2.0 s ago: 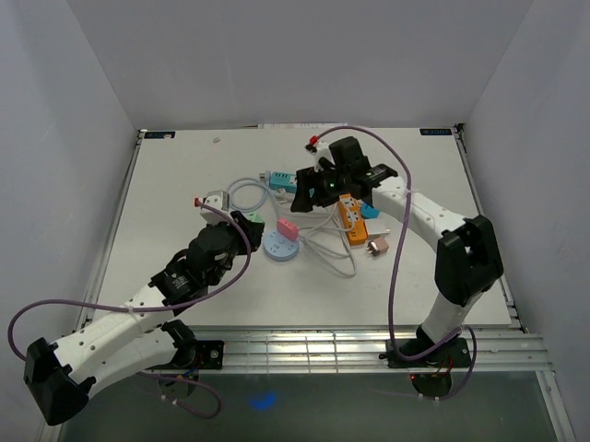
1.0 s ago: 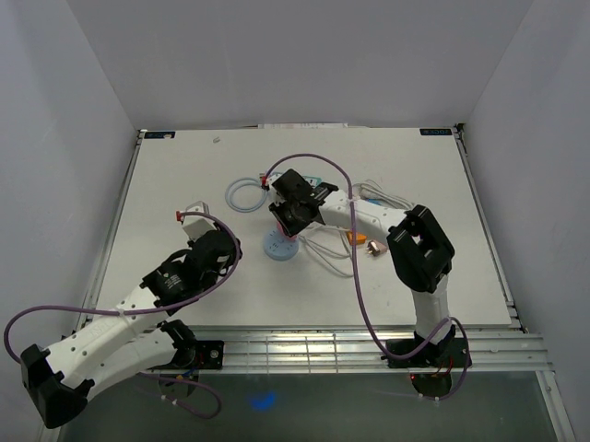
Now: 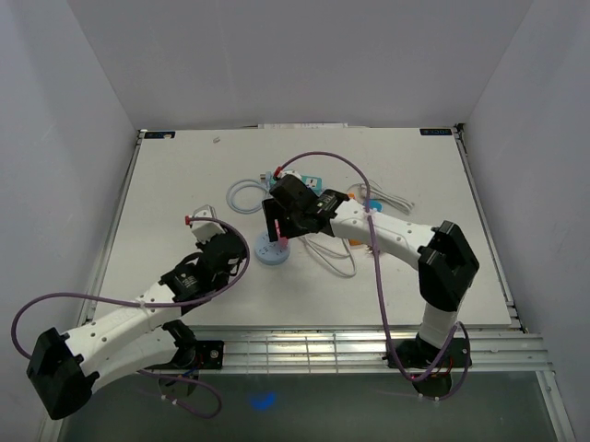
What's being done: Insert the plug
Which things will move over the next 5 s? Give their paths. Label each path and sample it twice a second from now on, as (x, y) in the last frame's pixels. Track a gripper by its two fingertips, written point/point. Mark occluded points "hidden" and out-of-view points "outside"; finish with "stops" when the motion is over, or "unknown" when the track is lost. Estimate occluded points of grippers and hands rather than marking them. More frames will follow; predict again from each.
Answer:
robot's left gripper: (232, 241)/(241, 237) (245, 237)/(254, 233) (253, 240)/(263, 237) (253, 241)/(262, 237) (256, 241)/(265, 237) (257, 242)/(266, 237) (260, 244)/(269, 240) (259, 245)/(268, 240) (252, 244)/(261, 239) stops
robot's right gripper: (271, 235)/(294, 230) (302, 215)/(321, 213) (316, 221)/(333, 219) (317, 219)/(333, 217) stops

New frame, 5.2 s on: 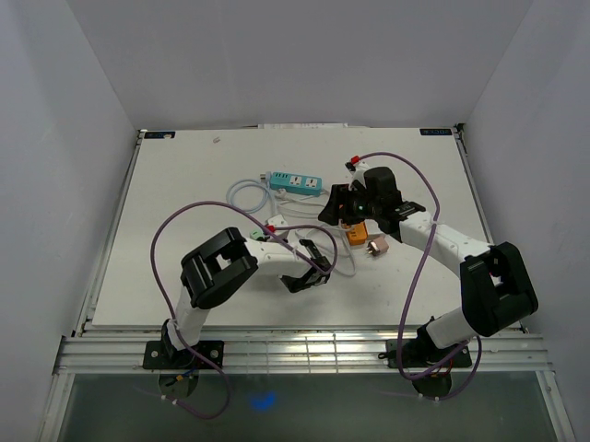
robot's left gripper: (252, 242)/(261, 238) (253, 242)/(261, 238) (254, 242)/(263, 238) (257, 241)/(266, 237) (258, 242)/(267, 239) (257, 245)/(266, 241) (248, 250)/(257, 247) (247, 254)/(255, 250) (246, 257)/(254, 252) (247, 255)/(255, 249) (255, 251)/(263, 245)

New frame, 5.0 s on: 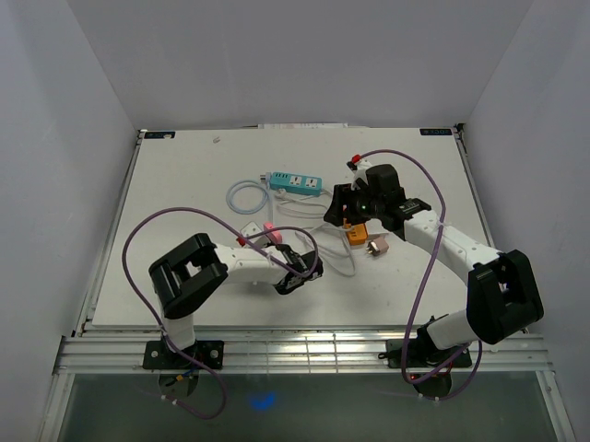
robot's left gripper: (255, 251)/(263, 245) (255, 255)/(269, 244) (255, 260)/(274, 243) (252, 258)/(276, 238) (245, 242)/(266, 227) (259, 234)/(264, 231) (259, 233)/(259, 233) (261, 226)/(261, 226) (265, 239)/(265, 239) (256, 228)/(265, 225) (272, 223)/(294, 220)
robot's right gripper: (324, 217)/(341, 214) (324, 217)/(341, 214) (324, 216)/(340, 212) (322, 210)/(337, 207) (313, 212)/(326, 209) (308, 215)/(321, 211) (308, 215)/(321, 212) (308, 216)/(321, 212) (309, 216)/(322, 212) (309, 216)/(322, 212) (315, 214)/(329, 211)

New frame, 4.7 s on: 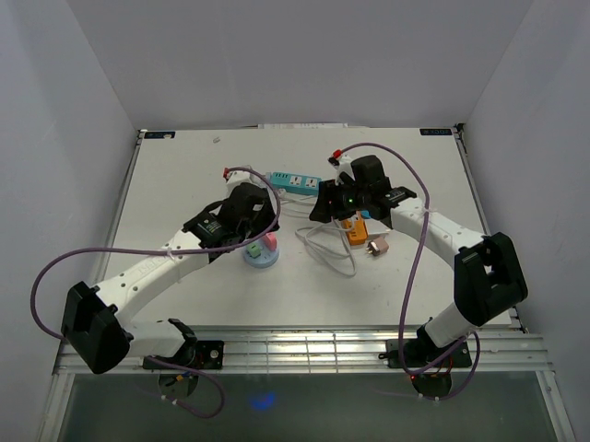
round blue power socket: (261, 252) (261, 252) hidden hidden hidden (216, 211) stops
teal power strip: (296, 183) (296, 183) (296, 183) (296, 183) (296, 183) (296, 183) (294, 194) (290, 220) (286, 246) stops
robot's left gripper: (255, 223)/(276, 219) (282, 233)/(305, 232) (288, 257)/(310, 258) (256, 240)/(277, 235) (230, 230)/(251, 220) (234, 217)/(259, 206) (233, 220)/(259, 209) stops
robot's right gripper: (310, 216)/(324, 213) (327, 204)/(342, 203) (340, 196)/(355, 196) (339, 198)/(354, 198) (329, 195)/(347, 194) (306, 178)/(324, 168) (295, 197)/(308, 181) (296, 222)/(304, 210) (294, 258)/(303, 246) (309, 229)/(329, 216) (362, 221)/(385, 220)

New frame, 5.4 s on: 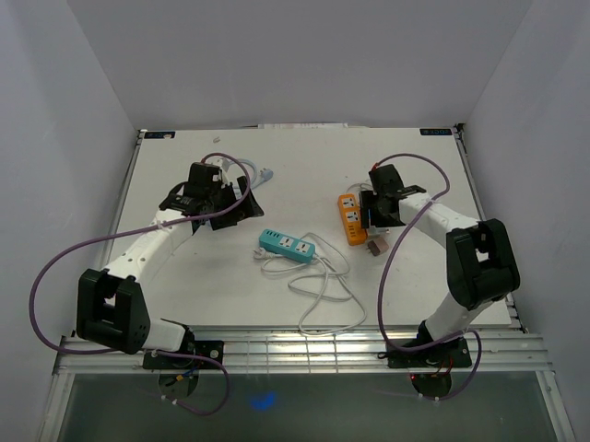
white plug adapter: (376, 227) (375, 227) (363, 218) (347, 214) (331, 217) (320, 218) (309, 220) (305, 220) (301, 221) (298, 221) hidden
robot's left gripper: (237, 222)/(262, 213) (237, 223)/(262, 214) (245, 222)/(270, 215) (265, 219)/(289, 216) (272, 210)/(293, 223) (293, 198)/(307, 227) (303, 199)/(313, 232) (306, 200)/(313, 223) (305, 208)/(311, 231) stops
robot's right gripper: (367, 226)/(390, 224) (364, 228)/(385, 227) (360, 225)/(378, 224) (328, 213)/(343, 211) (315, 214)/(327, 213) (305, 210)/(313, 213) (296, 214)/(302, 216) (293, 212)/(299, 214) (292, 209)/(304, 210) (296, 211)/(313, 206) (293, 220)/(305, 216)

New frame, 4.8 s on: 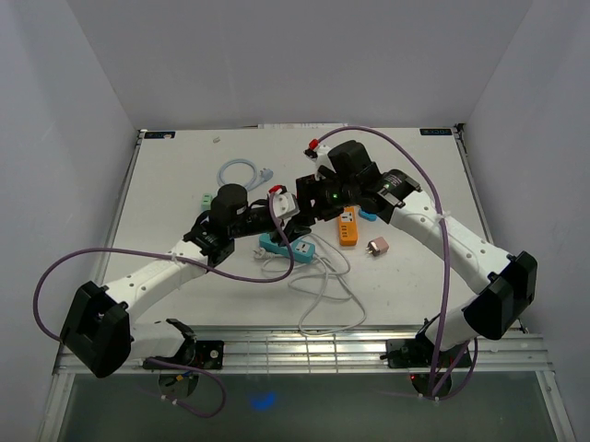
white plug adapter: hidden hidden hidden hidden (308, 223) (314, 228) (317, 231) (310, 236) stops
robot's left gripper: (305, 209)/(312, 230) (304, 209)/(311, 230) (305, 210)/(312, 231) (305, 211)/(312, 232) (306, 207)/(314, 235) (305, 202)/(314, 232) (301, 211)/(308, 240) (304, 215)/(308, 244) (309, 227)/(309, 248) (310, 232)/(309, 252) (309, 236)/(308, 246)
robot's right gripper: (291, 221)/(308, 215) (296, 218)/(304, 215) (293, 219)/(306, 215) (295, 218)/(304, 215) (301, 221)/(309, 218) (309, 224)/(317, 221) (317, 231)/(322, 224) (312, 243)/(314, 233) stops

